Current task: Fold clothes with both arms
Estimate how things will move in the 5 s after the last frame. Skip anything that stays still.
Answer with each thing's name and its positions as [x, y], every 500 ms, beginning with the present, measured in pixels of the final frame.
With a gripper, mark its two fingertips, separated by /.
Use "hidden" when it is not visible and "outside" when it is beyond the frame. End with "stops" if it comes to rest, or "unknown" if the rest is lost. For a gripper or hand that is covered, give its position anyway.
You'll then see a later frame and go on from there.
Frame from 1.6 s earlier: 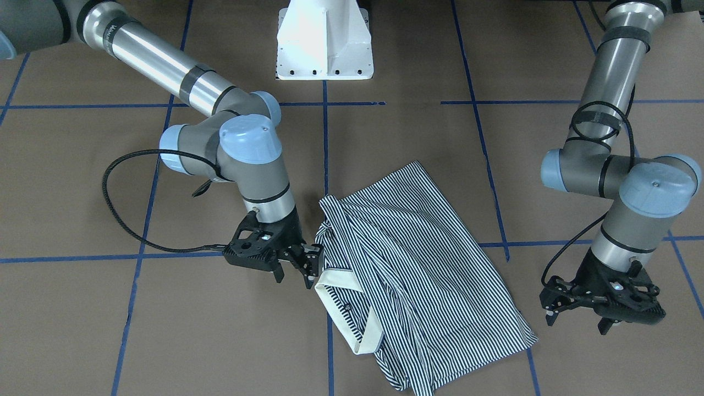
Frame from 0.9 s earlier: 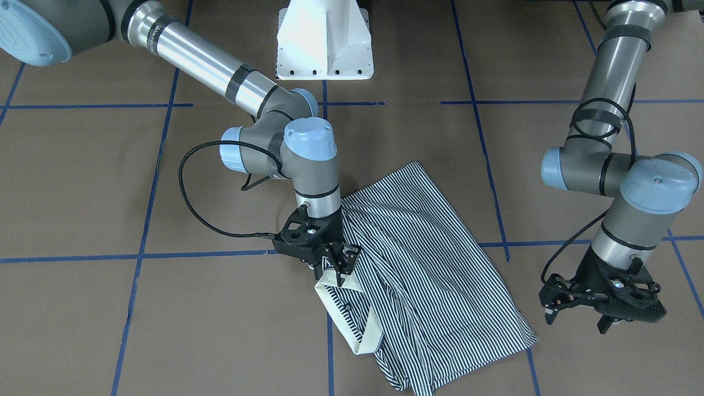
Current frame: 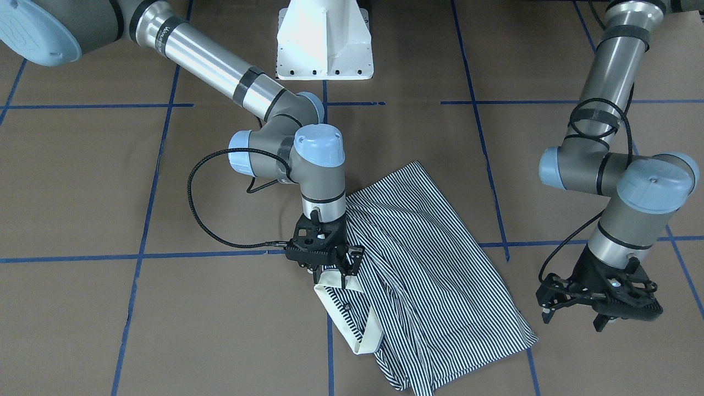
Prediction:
striped shirt with white collar: [420, 279] [420, 279] [420, 279] [417, 279] [394, 273] [370, 268] [361, 265] [354, 262] [348, 260] stops
robot's left gripper: [594, 328]/[546, 320] [594, 328]/[545, 320] [593, 328]/[545, 320] [593, 328]/[545, 319] [589, 327]/[541, 318] [577, 323]/[530, 314] [574, 322]/[527, 313] [568, 321]/[521, 311] [562, 318]/[516, 309] [559, 318]/[513, 308] [554, 315]/[508, 306]
robot's right gripper: [344, 286]/[319, 282] [334, 286]/[309, 282] [329, 285]/[318, 283] [327, 284]/[318, 282] [321, 282]/[319, 281] [277, 249]/[275, 248] [261, 229]/[257, 228] [271, 217]/[241, 218] [286, 183]/[246, 186] [309, 158]/[279, 164] [305, 158]/[290, 162]

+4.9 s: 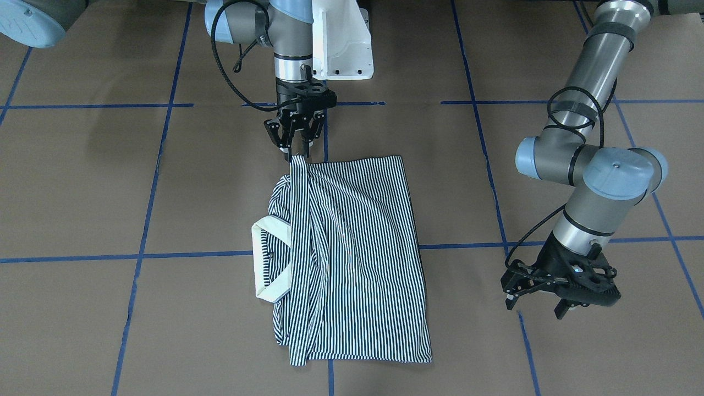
striped shirt with white collar: [348, 260] [348, 260] [348, 260] [348, 260] [348, 260] [347, 259] [342, 254] [338, 249] [334, 245] stops
robot's left gripper: [555, 316]/[509, 307] [552, 315]/[507, 306] [550, 314]/[505, 304] [549, 313]/[504, 304] [549, 313]/[504, 304] [549, 313]/[504, 304] [548, 313]/[503, 304] [545, 311]/[500, 302] stops
robot's right gripper: [306, 157]/[288, 162] [304, 158]/[289, 163] [305, 158]/[290, 163] [306, 157]/[291, 162] [304, 159]/[291, 164] [303, 160]/[293, 164] [301, 162]/[299, 162] [276, 160]/[276, 160] [260, 147]/[257, 147] [278, 139]/[250, 143] [302, 159]/[269, 167]

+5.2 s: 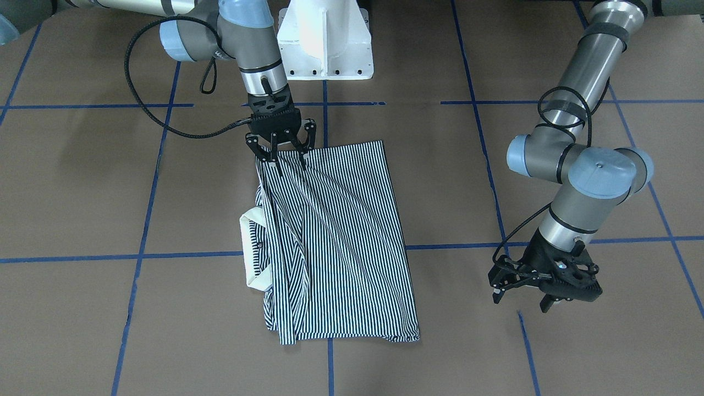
robot's left gripper: [540, 309]/[496, 300] [539, 309]/[495, 300] [538, 309]/[495, 300] [538, 309]/[494, 300] [538, 309]/[494, 300] [538, 308]/[494, 299] [537, 308]/[493, 299] [529, 305]/[486, 296] [527, 303]/[484, 294] [526, 303]/[484, 294] [506, 285]/[465, 275]
robot's right gripper: [304, 169]/[282, 175] [294, 188]/[274, 193] [288, 212]/[270, 216] [287, 215]/[271, 218] [286, 214]/[277, 216] [285, 214]/[278, 215] [282, 214]/[282, 214] [270, 210]/[270, 210] [261, 207]/[261, 207] [270, 208]/[252, 212] [281, 202]/[239, 210]

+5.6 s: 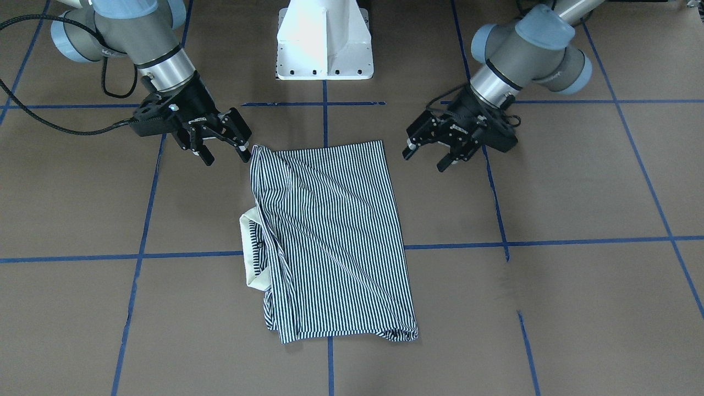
robot's left gripper: [437, 171]/[405, 160] [399, 134]/[376, 131] [382, 148]/[368, 149] [386, 150]/[371, 152] [385, 150]/[371, 152] [381, 148]/[367, 149] [379, 149]/[369, 150] [373, 148]/[372, 148] stops
robot's right gripper: [247, 162]/[213, 165] [229, 159]/[203, 161] [231, 159]/[203, 160] [232, 159]/[204, 160] [233, 157]/[205, 159] [234, 158]/[206, 159] [235, 157]/[207, 159] [246, 156]/[219, 156] [268, 151]/[244, 147] [281, 155]/[255, 147] [284, 160]/[257, 152]

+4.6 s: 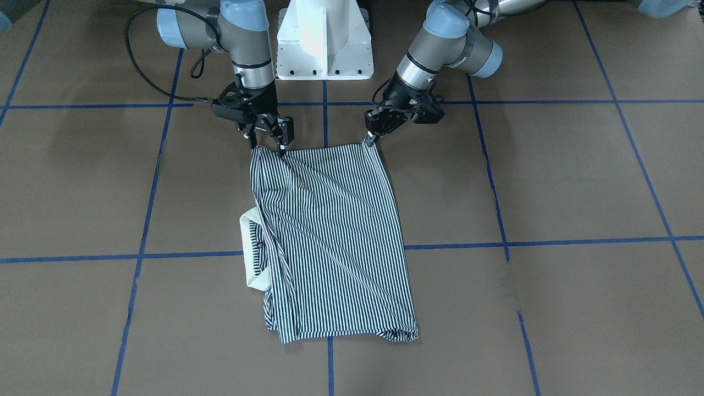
striped shirt with white collar: [332, 243] [332, 243] [332, 243] [332, 243] [332, 243] [332, 243] [332, 240] [332, 230] [331, 219] [331, 209] [330, 202]
robot's left gripper: [369, 146]/[368, 146] [368, 146]/[367, 146] [368, 146]/[367, 146] [368, 146]/[367, 146] [368, 146]/[368, 146] [369, 147]/[368, 147] [369, 147]/[368, 147] [368, 146]/[367, 146] [364, 113]/[364, 113] [373, 64]/[372, 64] [383, 124]/[382, 124]
robot's right gripper: [281, 156]/[255, 148] [284, 162]/[257, 153] [290, 172]/[262, 162] [290, 172]/[263, 163] [292, 169]/[265, 159] [291, 168]/[265, 159] [286, 168]/[272, 163] [281, 166]/[280, 166] [281, 140]/[281, 139] [269, 88]/[268, 88] [285, 142]/[284, 141]

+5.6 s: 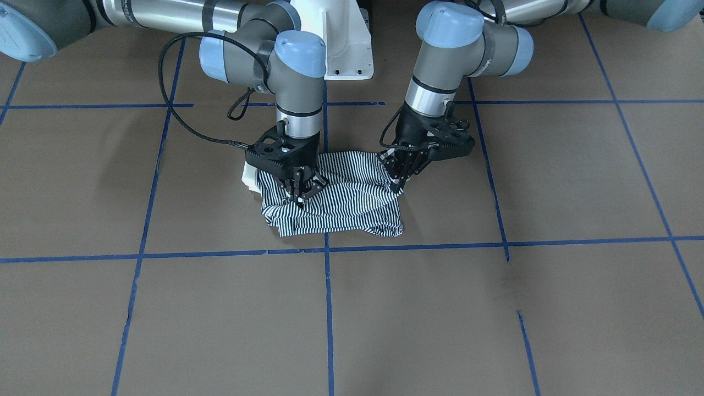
striped shirt with white collar: [329, 194] [329, 195] [329, 197] [329, 198] [329, 200] [329, 201] [329, 203] [330, 206] stops
robot's left gripper: [396, 191]/[395, 191] [401, 215]/[400, 215] [405, 217]/[401, 218] [459, 221]/[421, 219] [467, 221]/[427, 218] [466, 221]/[427, 217] [465, 218]/[425, 215] [447, 212]/[408, 210] [406, 193]/[369, 194] [409, 207]/[372, 210] [438, 251]/[399, 257]
robot's right gripper: [297, 207]/[296, 206] [293, 217]/[292, 217] [297, 219]/[288, 215] [321, 208]/[285, 200] [332, 190]/[293, 189] [322, 207]/[283, 206] [314, 260]/[273, 257] [309, 287]/[262, 283] [300, 278]/[251, 276] stops

